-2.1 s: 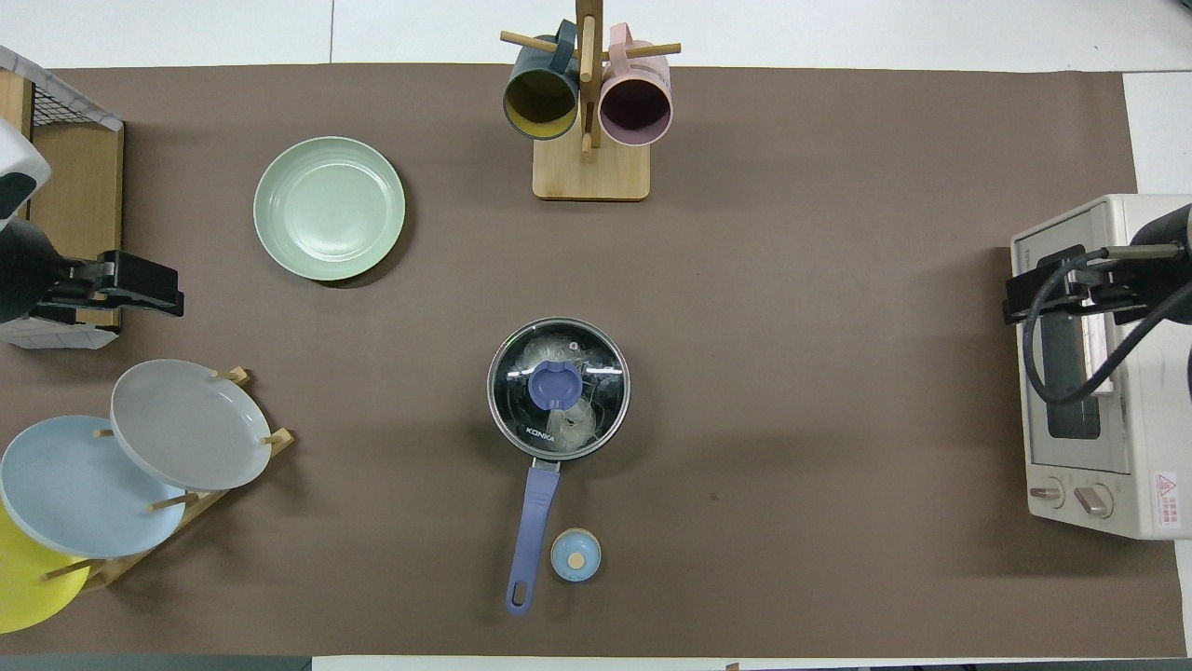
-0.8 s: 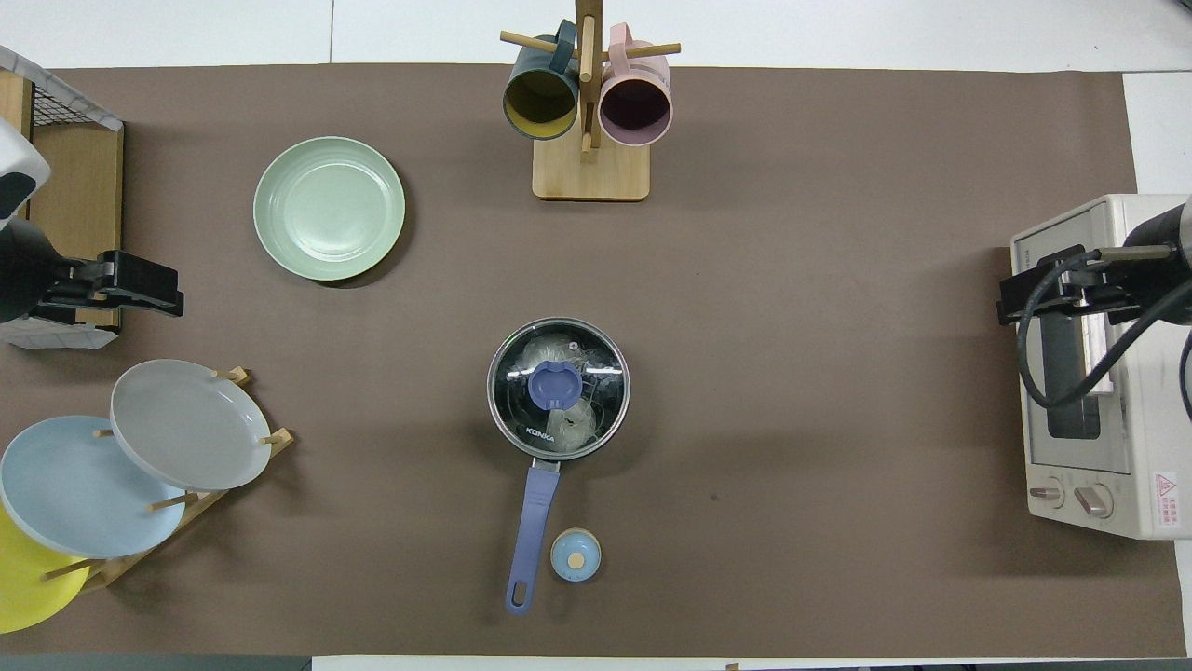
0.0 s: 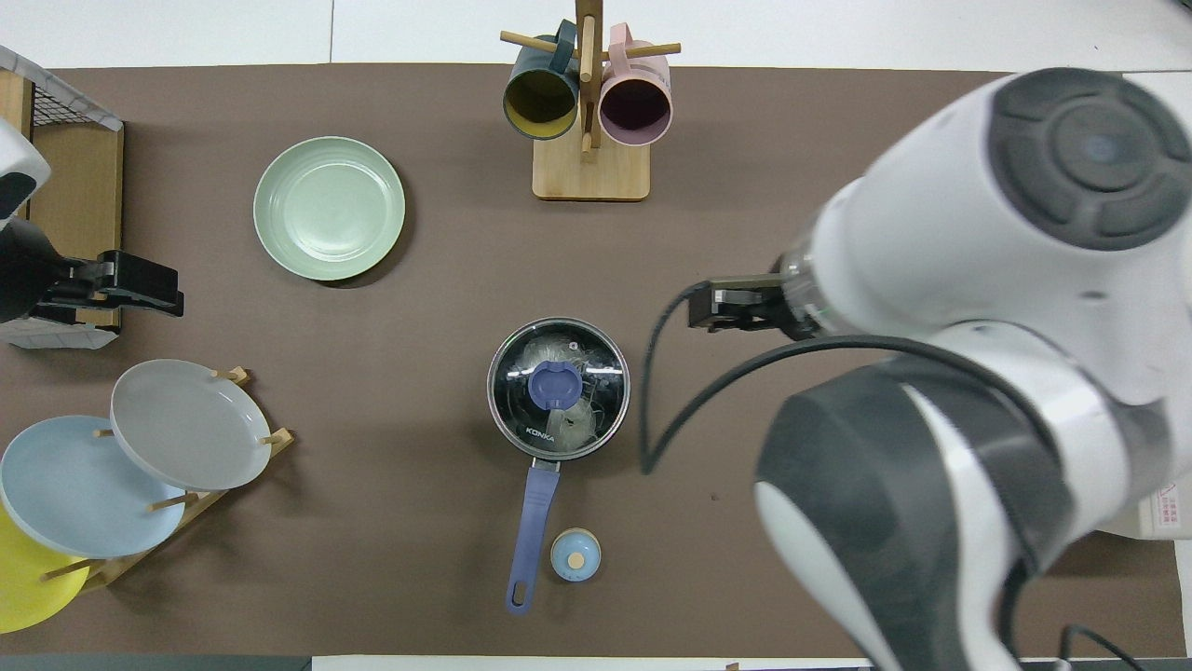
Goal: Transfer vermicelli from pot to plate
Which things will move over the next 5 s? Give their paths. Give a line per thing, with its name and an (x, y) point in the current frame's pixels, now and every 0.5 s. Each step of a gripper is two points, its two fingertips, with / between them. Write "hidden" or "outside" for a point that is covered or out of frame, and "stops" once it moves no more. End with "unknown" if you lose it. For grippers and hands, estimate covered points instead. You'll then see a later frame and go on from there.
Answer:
glass lid with blue knob: (557, 388) (557, 388) hidden (557, 388) (557, 388) (557, 388) (557, 388) hidden (696, 301) (817, 277) (847, 303)
robot's left gripper: (170, 302)/(67, 310) (170, 302)/(67, 310) (170, 302)/(67, 310) (170, 302)/(67, 310) (170, 302)/(67, 310) (170, 302)/(67, 310) (170, 302)/(67, 311) (172, 302)/(69, 310) (190, 302)/(86, 310) (379, 325)/(284, 331) (558, 387)/(478, 389)
robot's right gripper: (815, 321)/(716, 320) (597, 342)/(506, 333) (589, 379)/(511, 377) (598, 391)/(522, 392) (594, 390)/(520, 391) (588, 393)/(531, 394) (585, 393)/(533, 393) (604, 352)/(548, 355) (743, 282)/(689, 292) (859, 261)/(807, 271) (879, 297)/(832, 309)

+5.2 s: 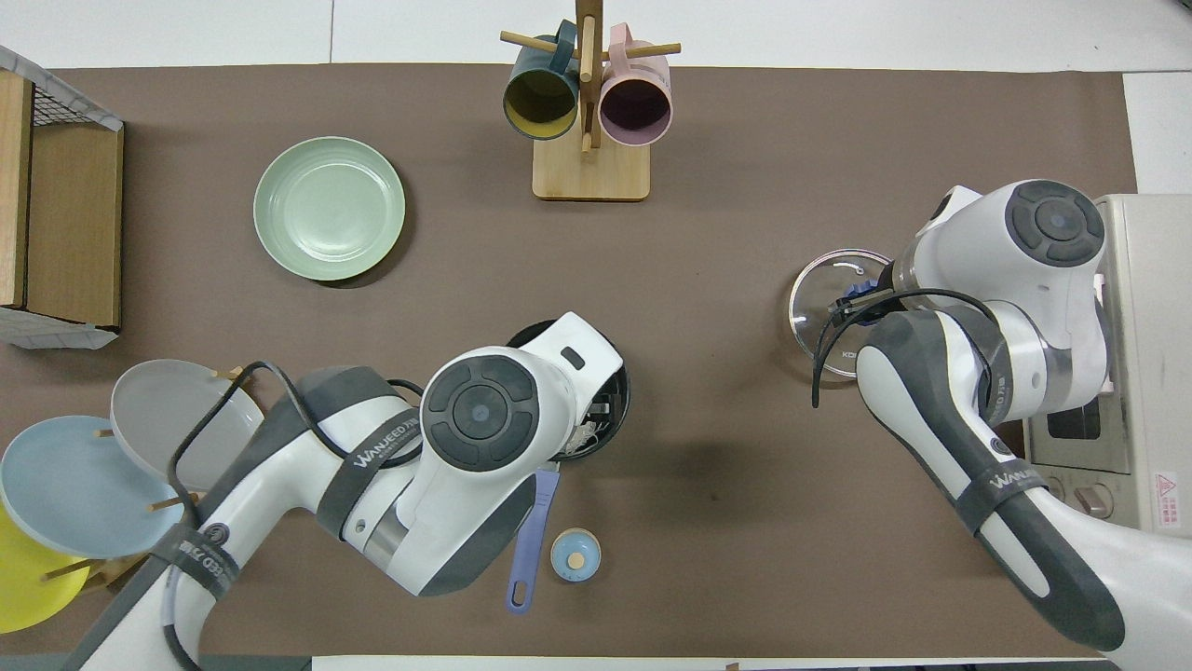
white vermicelli bundle: (561, 391) (561, 391) (561, 391) (561, 391) (543, 377) (445, 313) (319, 231) (317, 211) (331, 216) stops
robot's left gripper: (591, 403)/(515, 404) (600, 399)/(529, 401) (604, 402)/(537, 403) (584, 396)/(557, 396) (557, 380)/(546, 380) (446, 295)/(432, 297) (276, 218)/(263, 220) (314, 210)/(303, 212) (330, 216)/(318, 217) (314, 207)/(247, 210) (204, 251)/(110, 255)
robot's right gripper: (888, 305)/(842, 316) (906, 313)/(862, 326) (917, 311)/(856, 329) (983, 277)/(905, 299) (1076, 302)/(978, 317) (1093, 322)/(995, 334) (1094, 317)/(998, 327) (1101, 310)/(1004, 319) (1115, 302)/(1015, 311) (1125, 298)/(1024, 306) (1126, 292)/(1025, 300)

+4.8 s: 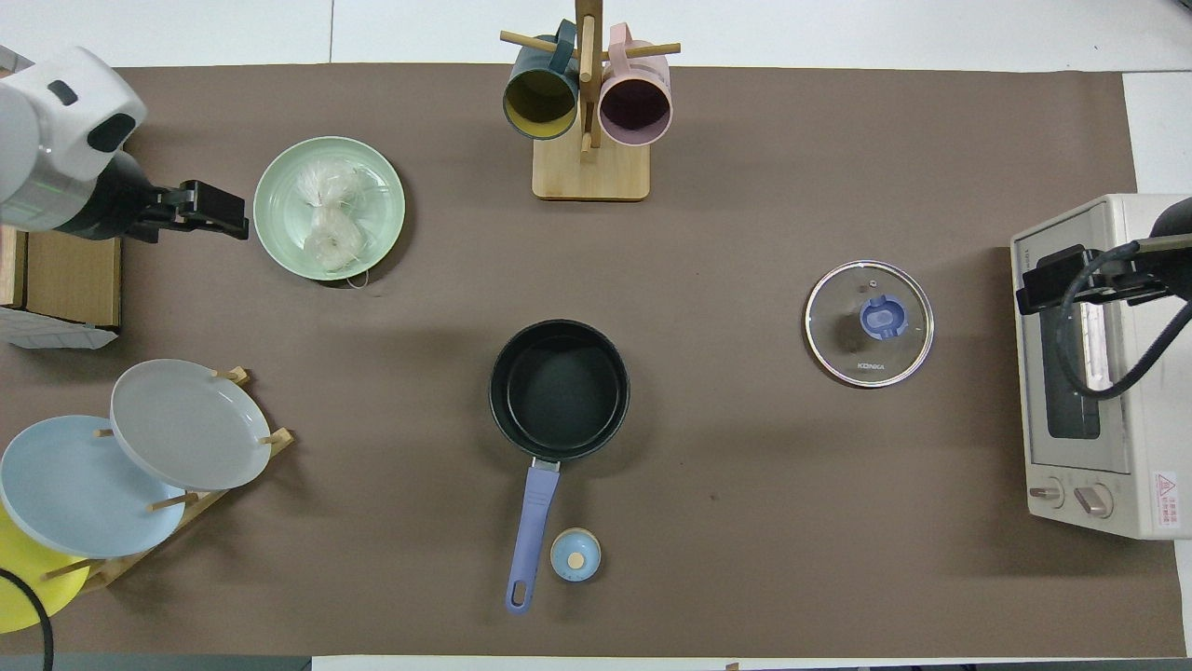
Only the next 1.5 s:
robot's left gripper: (237, 226)/(151, 230) (185, 300)/(85, 304) (181, 312)/(78, 320) (179, 307)/(74, 313)

